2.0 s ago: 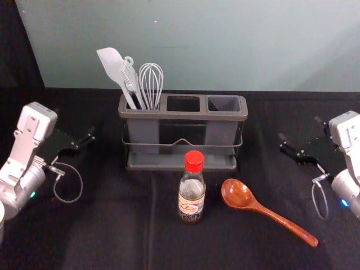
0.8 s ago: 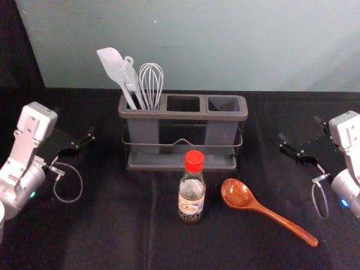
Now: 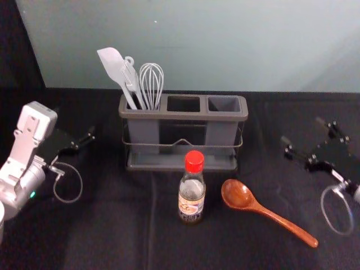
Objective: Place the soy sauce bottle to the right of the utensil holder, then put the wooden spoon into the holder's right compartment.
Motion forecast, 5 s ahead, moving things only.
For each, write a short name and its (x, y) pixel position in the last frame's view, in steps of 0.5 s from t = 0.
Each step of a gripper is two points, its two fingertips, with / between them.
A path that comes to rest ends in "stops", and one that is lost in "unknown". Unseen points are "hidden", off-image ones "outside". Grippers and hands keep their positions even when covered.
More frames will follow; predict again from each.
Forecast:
soy sauce bottle with red cap: (192, 188) (192, 188) (192, 188) (192, 188) (192, 188) (192, 188) (192, 188) (194, 186) (200, 179) (238, 161) (270, 148)
robot's right gripper: (283, 142)/(315, 123) (268, 176)/(291, 151) (233, 191)/(253, 157) (205, 190)/(224, 156) (184, 181)/(205, 149) (176, 174)/(198, 143) (178, 172)/(196, 145) (183, 164)/(192, 151) (189, 159)/(198, 147) (234, 137)/(244, 125) (284, 125)/(295, 114)

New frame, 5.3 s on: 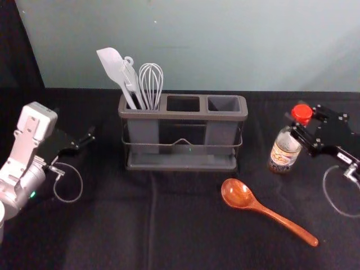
soy sauce bottle with red cap: (289, 141) (273, 132) (261, 125) (262, 126) (264, 126) (263, 126) (263, 125) (264, 124) stops
robot's right gripper: (286, 118)/(297, 108) (267, 110)/(277, 101) (255, 103)/(265, 95) (257, 104)/(268, 96) (260, 102)/(271, 95) (257, 106)/(267, 99) (255, 109)/(266, 101) (249, 113)/(273, 96) (249, 114)/(276, 94) (262, 107)/(290, 87) (289, 114)/(319, 88)

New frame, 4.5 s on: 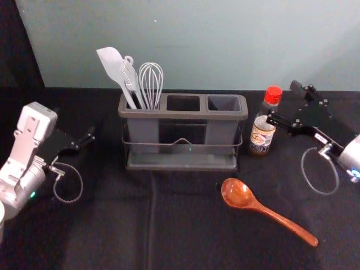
robot's right gripper: (262, 107)/(290, 87) (289, 114)/(319, 88) (272, 175)/(294, 142) (258, 203)/(277, 171) (248, 206)/(267, 175) (239, 212)/(257, 182) (229, 212)/(247, 183) (224, 211)/(242, 182) stops

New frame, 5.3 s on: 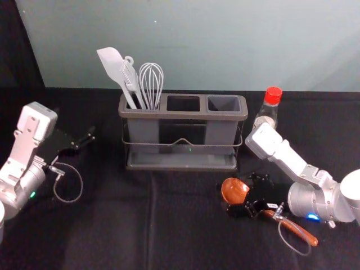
wooden spoon: (264, 210) (264, 204) (262, 169) (255, 113) (245, 66) (228, 46) (218, 34) (213, 38) (210, 42) (212, 53) (214, 64)
robot's right gripper: (224, 208)/(242, 182) (226, 205)/(241, 181) (223, 163)/(242, 139) (218, 92)/(245, 69) (213, 42)/(244, 25) (195, 18)/(227, 2) (187, 7)/outside (181, 13)/outside (180, 18)/(210, 4) (182, 27)/(211, 13) (185, 38)/(214, 24)

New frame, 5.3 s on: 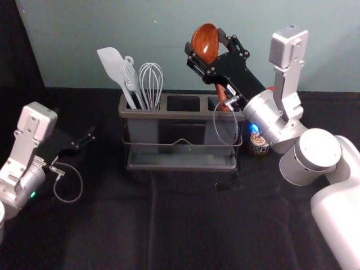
wooden spoon: (215, 70) (217, 80) (219, 89) (221, 95) (219, 102) (217, 105) stops
robot's right gripper: (187, 48)/(216, 35) (190, 58)/(218, 44) (194, 68)/(222, 54) (195, 74)/(223, 61) (195, 75)/(225, 61) (193, 76)/(226, 60) (198, 66)/(233, 48) (227, 51)/(267, 35) (277, 75)/(319, 62) (285, 125)/(324, 116) (274, 153)/(310, 145)

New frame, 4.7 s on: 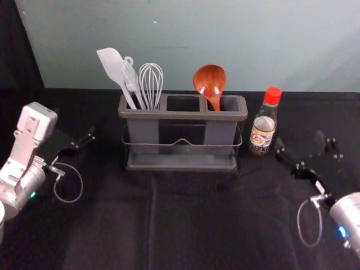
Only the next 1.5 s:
robot's right gripper: (277, 145)/(315, 136) (273, 153)/(309, 145) stops

